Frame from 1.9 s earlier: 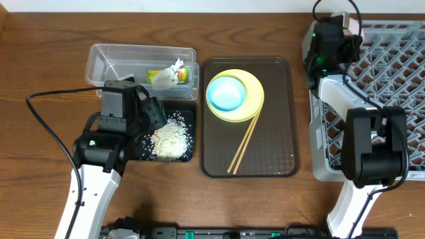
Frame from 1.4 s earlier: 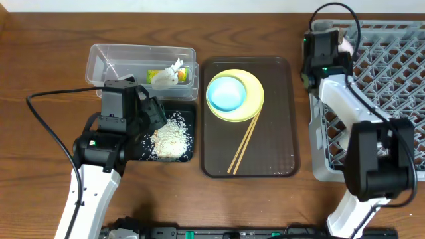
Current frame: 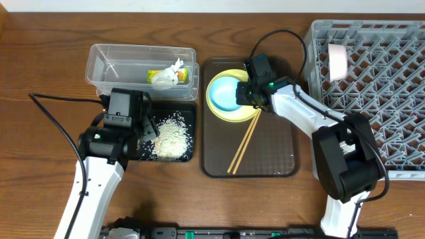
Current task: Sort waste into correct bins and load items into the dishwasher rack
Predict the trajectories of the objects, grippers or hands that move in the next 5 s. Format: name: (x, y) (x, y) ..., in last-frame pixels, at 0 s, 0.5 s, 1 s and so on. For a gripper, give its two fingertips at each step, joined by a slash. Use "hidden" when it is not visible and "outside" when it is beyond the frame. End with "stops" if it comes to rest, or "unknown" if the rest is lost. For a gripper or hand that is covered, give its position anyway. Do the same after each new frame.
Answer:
light blue bowl: (227, 94) (253, 66) (357, 20) (393, 20) (390, 31) (378, 33) (375, 31) (386, 32) (389, 40) (384, 46) (373, 52)
robot's right gripper: (243, 95)/(245, 95) (278, 60)/(278, 60) (404, 12)/(404, 12) (420, 30)/(420, 30) (410, 35)/(410, 35) (380, 40)/(383, 39) (390, 38)/(390, 38) (404, 36)/(404, 36) (401, 47)/(401, 47) (390, 60)/(390, 60) (357, 65)/(381, 64)

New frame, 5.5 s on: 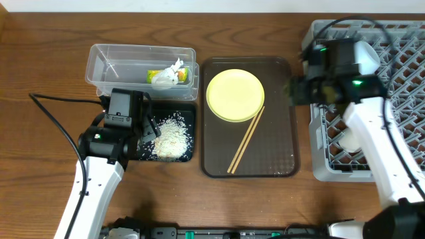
wooden chopstick: (248, 140) (248, 140) (248, 140) (255, 140) (278, 130) (301, 124) (317, 124) (327, 123) stops
wooden chopstick: (244, 139) (244, 139) (244, 139) (243, 139) (242, 138) (242, 138) (242, 138) (243, 138) (243, 139) (244, 140) (260, 133)
robot's right gripper: (285, 89)/(305, 88) (248, 129)/(266, 129) (246, 136)/(263, 138) (251, 142)/(263, 144) (279, 132)/(279, 132) (319, 104)/(319, 104) (327, 110)/(331, 111) (321, 95)/(330, 95) (250, 118)/(264, 116) (240, 138)/(251, 139) (257, 137)/(257, 137)

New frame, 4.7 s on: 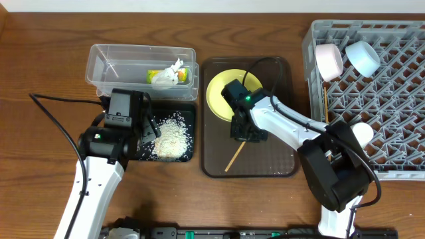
yellow plate: (235, 96) (230, 93) (229, 92) (229, 92) (229, 92) (229, 92) (229, 102) (280, 74) (362, 74) (365, 88) (356, 96)
wooden chopstick: (244, 140) (272, 127) (315, 114) (330, 117) (327, 122) stops
robot's right gripper: (244, 139)/(249, 139) (271, 128)/(271, 128) (326, 96)/(326, 96) (327, 111)/(332, 111) (313, 75)/(327, 75) (254, 91)/(267, 91) (257, 103)/(257, 103) (313, 73)/(313, 73) (413, 67)/(413, 67) (404, 80)/(406, 80) (363, 74)/(387, 74)

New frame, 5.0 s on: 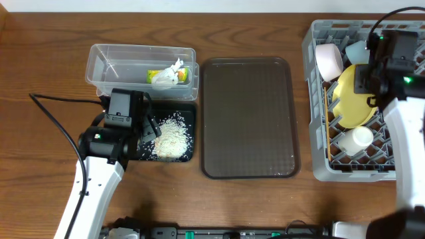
robot's left gripper: (121, 134)/(149, 123) (134, 123)/(162, 117) (129, 145)/(161, 141) (120, 157)/(156, 156) (120, 157)/(156, 156) (120, 158)/(156, 157) (120, 158)/(156, 157) (120, 158)/(156, 157) (120, 158)/(156, 157) (120, 158)/(156, 157) (117, 143)/(151, 140)
robot's right gripper: (363, 74)/(387, 74) (322, 79)/(347, 78) (316, 100)/(349, 103) (322, 129)/(360, 130) (317, 155)/(353, 157) (317, 153)/(354, 153) (305, 138)/(343, 130) (305, 139)/(342, 133) stops

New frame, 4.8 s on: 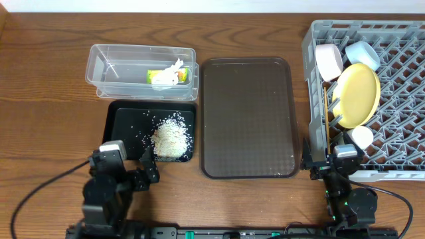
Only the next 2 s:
robot's left gripper: (116, 151)/(151, 147) (118, 136)/(152, 135) stops

